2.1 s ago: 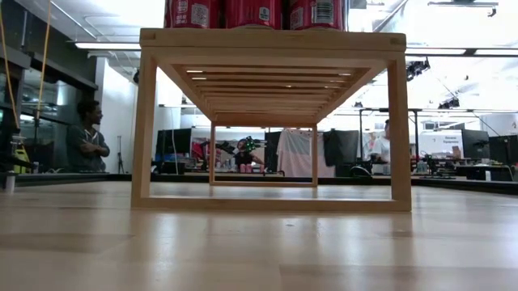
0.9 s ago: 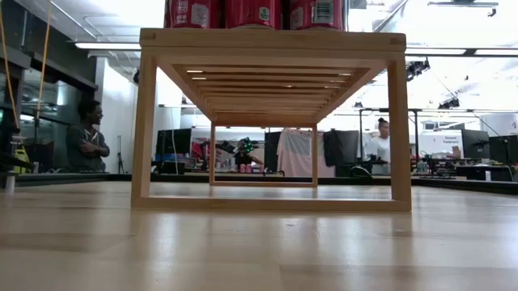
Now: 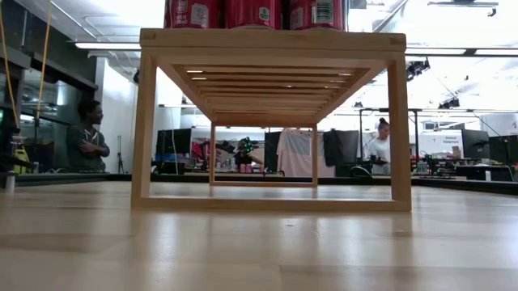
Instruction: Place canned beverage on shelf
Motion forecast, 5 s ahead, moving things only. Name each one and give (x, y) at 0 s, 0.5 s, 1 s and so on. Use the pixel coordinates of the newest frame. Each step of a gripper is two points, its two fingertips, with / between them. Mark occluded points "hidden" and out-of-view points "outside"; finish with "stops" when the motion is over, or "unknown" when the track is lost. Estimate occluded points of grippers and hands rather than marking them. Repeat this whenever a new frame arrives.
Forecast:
red Coca-Cola can with script logo: hidden hidden (401, 6) (390, 10) (383, 13) (384, 13) (384, 13) (380, 11) (371, 13) (368, 13) (366, 14)
red soda can with QR code: (193, 12) (193, 12) (193, 12) (185, 12) (179, 12) stops
red soda can with small green label: (253, 12) (253, 12) (253, 12) (245, 12) (239, 12) stops
red soda can with barcode: (316, 13) (316, 13) (316, 13) (307, 13) (300, 13) stops
robot's right gripper: outside outside outside/(371, 20) outside/(353, 32) (354, 7)/(351, 42) (354, 8)/(351, 44) (354, 6)/(350, 42) outside/(347, 30) (343, 3)/(340, 35) (342, 7)/(340, 39) (335, 22)/(335, 52)

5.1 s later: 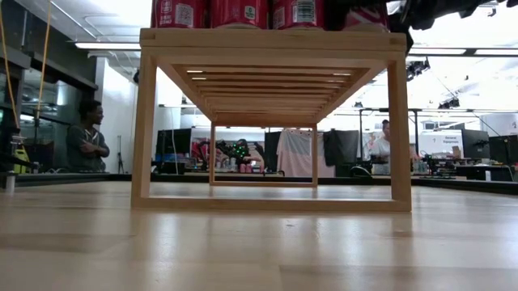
robot's right gripper: (335, 20)/(334, 52) (336, 20)/(333, 53) (337, 22)/(334, 54) (338, 22)/(334, 56) (339, 20)/(333, 56) (348, 11)/(340, 48) outside/(357, 29) outside/(376, 23) outside/(402, 9) outside/(410, 15) outside

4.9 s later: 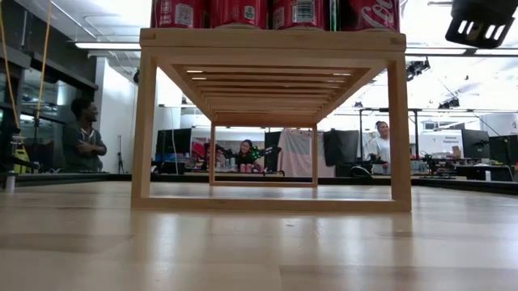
red Coca-Cola can with script logo: (371, 13) (371, 13) (368, 13) (362, 13) stops
robot's left gripper: outside outside outside outside outside outside outside outside (125, 11)/(125, 11) (129, 27)/(129, 27) (129, 27)/(129, 27)
robot's right gripper: outside/(456, 7) outside (400, 1)/(400, 1) (394, 5)/(394, 5) outside outside outside outside outside outside (403, 7)/(403, 7)

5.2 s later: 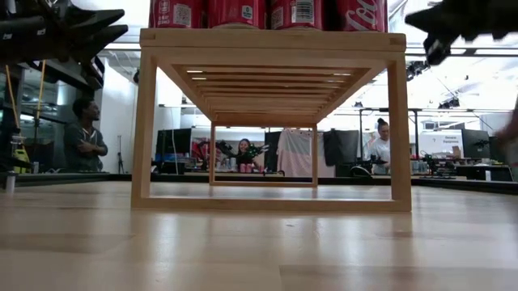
robot's left gripper: (129, 27)/(129, 27) (129, 27)/(129, 27) (129, 27)/(129, 27) (129, 28)/(129, 28) (126, 30)/(126, 30) (118, 56)/(118, 56) stops
robot's right gripper: (402, 27)/(402, 27) (404, 67)/(404, 67) (407, 96)/(407, 96) (408, 74)/(408, 74) (408, 81)/(408, 81) stops

